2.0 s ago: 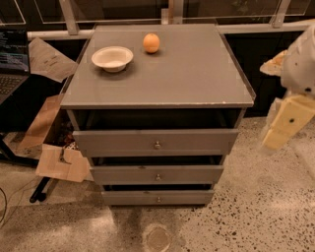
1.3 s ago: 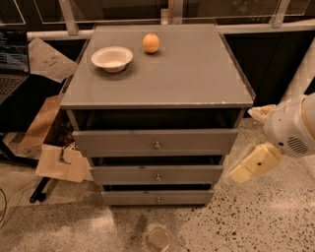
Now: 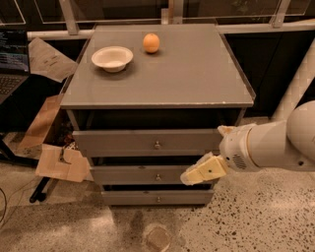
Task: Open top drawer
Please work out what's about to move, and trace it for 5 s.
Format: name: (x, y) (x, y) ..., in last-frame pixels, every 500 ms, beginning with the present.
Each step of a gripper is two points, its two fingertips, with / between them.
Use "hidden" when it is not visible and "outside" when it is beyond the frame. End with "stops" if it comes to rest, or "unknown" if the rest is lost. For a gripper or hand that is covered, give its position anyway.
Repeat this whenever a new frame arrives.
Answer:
white robot gripper with yellow fingers: (218, 128)/(182, 180) (205, 135)/(182, 168) (192, 141)/(182, 156) (183, 145)/(182, 148) (183, 145)/(182, 148) (181, 138)/(180, 141) (181, 130)/(180, 133) (182, 126)/(181, 129) (183, 124)/(182, 127) (184, 122)/(183, 125) (188, 118)/(188, 121)

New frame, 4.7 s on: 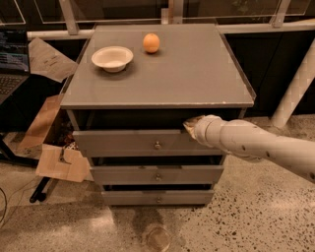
white robot gripper with yellow fingers: (185, 122)/(184, 125) (188, 118)/(187, 121) (186, 120)/(186, 123) (186, 120)/(186, 123) (186, 121)/(186, 124) (186, 122)/(186, 125) (188, 124)/(188, 127) (195, 120)/(194, 123) (197, 119)/(196, 122) (195, 121)/(194, 124) (193, 123)/(193, 126)

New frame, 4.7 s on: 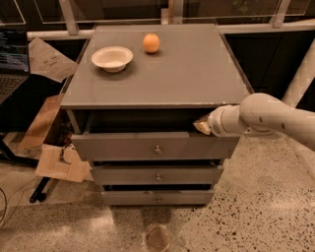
gray wooden drawer with knob: (157, 135) (157, 135) (157, 135) (157, 139) (157, 140) (157, 140) (157, 141) (157, 142) (157, 144) (157, 145) (157, 147)
white robot gripper with yellow fingers: (194, 122)/(193, 125) (193, 124)/(193, 127) (193, 125)/(193, 128) (198, 130)/(198, 133) (199, 132)/(199, 135) (199, 132)/(199, 135) (199, 134)/(199, 137) (200, 135)/(200, 138) (201, 136)/(201, 139) (203, 139)/(203, 142) (206, 141)/(206, 144)

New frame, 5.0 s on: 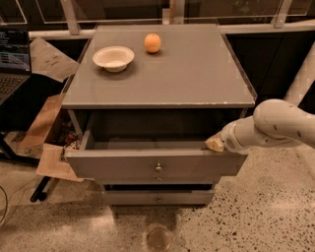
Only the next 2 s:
gray wooden drawer with knob: (157, 147) (157, 149) (157, 152) (157, 155) (157, 158)
white robot gripper with yellow fingers: (206, 141)/(206, 144) (208, 144)/(208, 147) (211, 149)/(211, 152) (214, 153)/(214, 156) (217, 157)/(217, 160)

